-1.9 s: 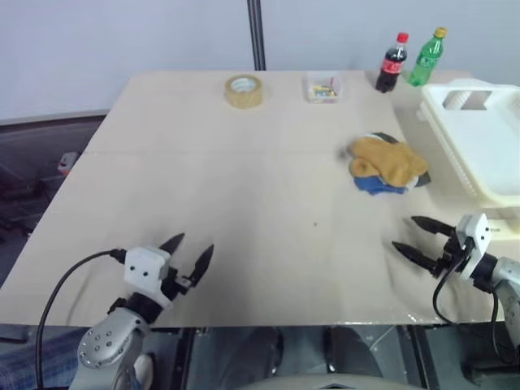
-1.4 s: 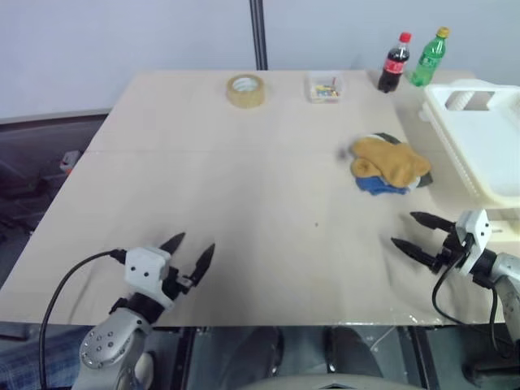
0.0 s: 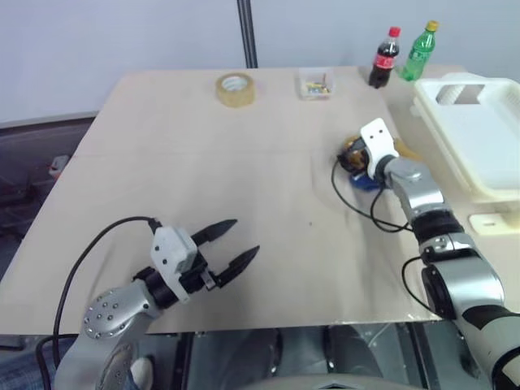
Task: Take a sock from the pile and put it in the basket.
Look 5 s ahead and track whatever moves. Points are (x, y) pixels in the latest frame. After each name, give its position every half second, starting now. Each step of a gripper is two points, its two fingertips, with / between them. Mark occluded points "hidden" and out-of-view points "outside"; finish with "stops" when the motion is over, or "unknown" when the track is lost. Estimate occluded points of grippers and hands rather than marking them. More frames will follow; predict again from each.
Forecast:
mustard yellow sock: (379, 154) (378, 154) (376, 154) (373, 154) (371, 153) (357, 144) (328, 218) (319, 242) (325, 243) (312, 238) (304, 239)
left gripper: (237, 219)/(260, 245) (236, 222)/(259, 247) (237, 224)/(260, 249) (238, 227)/(260, 251) (237, 228)/(260, 253) (235, 231)/(258, 255) (231, 232)/(254, 256) stops
right gripper: (344, 163)/(361, 142) (354, 155)/(362, 146) (358, 140)/(363, 136) (352, 147)/(364, 134) (353, 151)/(361, 142) (336, 134)/(340, 131) (304, 219)/(307, 213) (289, 256)/(293, 223) (341, 257)/(344, 220) (339, 242)/(343, 228) (338, 223)/(341, 208)

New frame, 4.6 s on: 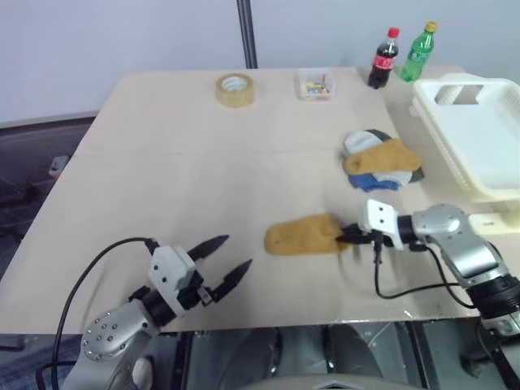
mustard yellow sock: (309, 236) (303, 240) (299, 242) stops
mustard yellow sock: (384, 158) (384, 158) (384, 157) (376, 159) (340, 173) (310, 185) (280, 197) stops
left gripper: (229, 235)/(252, 259) (230, 234)/(253, 258) (230, 234)/(253, 258) (230, 234)/(253, 258) (232, 235)/(255, 258) (231, 231)/(254, 253) (229, 226)/(253, 247) (227, 210)/(250, 227) (232, 199)/(253, 214) (235, 195)/(255, 208) (238, 194)/(258, 207)
right gripper: (336, 239)/(340, 231) (338, 220)/(341, 202) (347, 193)/(353, 173) (353, 170)/(359, 161) (315, 185)/(319, 179) (293, 193)/(301, 181) (275, 201)/(288, 178) (302, 194)/(318, 172) (314, 195)/(335, 173) (318, 194)/(336, 177) (308, 194)/(315, 189)

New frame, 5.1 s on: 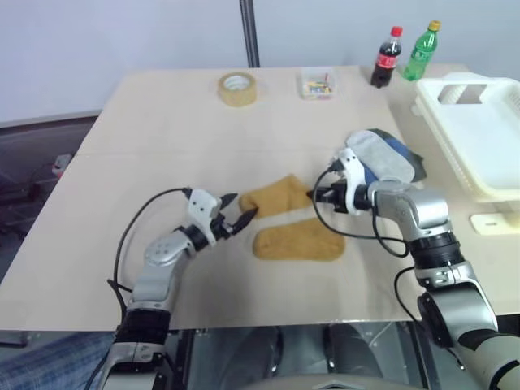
mustard yellow sock: (299, 242) (299, 242) (299, 242) (299, 242) (299, 242) (300, 242) (302, 243) (304, 243) (312, 241) (320, 240) (326, 239)
mustard yellow sock: (280, 197) (286, 200) (301, 207) (305, 237) (303, 240) (301, 241) (303, 241) (305, 241) (313, 239) (321, 237) (327, 236)
left gripper: (238, 193)/(258, 207) (247, 201)/(254, 206) (258, 210)/(262, 213) (258, 239)/(263, 241) (257, 237)/(262, 241) (248, 228)/(272, 242) (253, 228)/(276, 236) (274, 233)/(297, 236) (300, 226)/(307, 228) (311, 223)/(318, 224) (319, 217)/(325, 218)
right gripper: (306, 194)/(310, 191) (316, 198)/(320, 195) (337, 202)/(340, 198) (343, 239)/(346, 236) (336, 225)/(353, 202) (308, 242)/(319, 212) (305, 243)/(315, 213) (302, 241)/(314, 212) (307, 240)/(316, 210) (316, 241)/(321, 208) (324, 239)/(329, 207)

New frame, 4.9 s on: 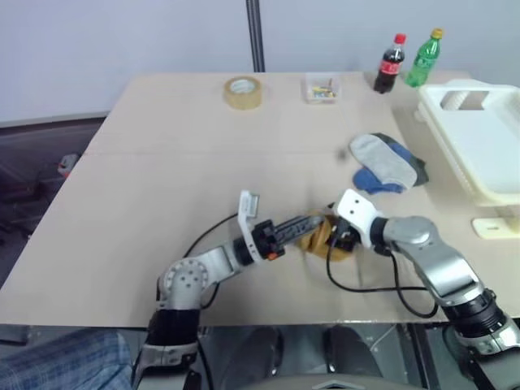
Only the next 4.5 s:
mustard yellow sock: (325, 239) (328, 239) (332, 239) (336, 239) (337, 238) (340, 238) (418, 183) (496, 128) (512, 154) (512, 159)
mustard yellow sock: (326, 236) (329, 237) (333, 237) (336, 237) (338, 237) (341, 238) (419, 183) (496, 128) (512, 154) (512, 159)
left gripper: (317, 217)/(323, 219) (325, 217)/(331, 218) (334, 216)/(339, 217) (340, 216)/(345, 216) (331, 217)/(342, 225) (317, 223)/(334, 245) (319, 212)/(336, 243) (321, 201)/(338, 241) (325, 177)/(346, 217) (326, 175)/(347, 214)
right gripper: (323, 239)/(327, 206) (325, 237)/(335, 210) (326, 236)/(343, 214) (328, 239)/(351, 221) (334, 239)/(346, 230) (343, 239)/(348, 236) (421, 184)/(426, 180) (500, 128)/(504, 124) outside (515, 154)/(508, 122)

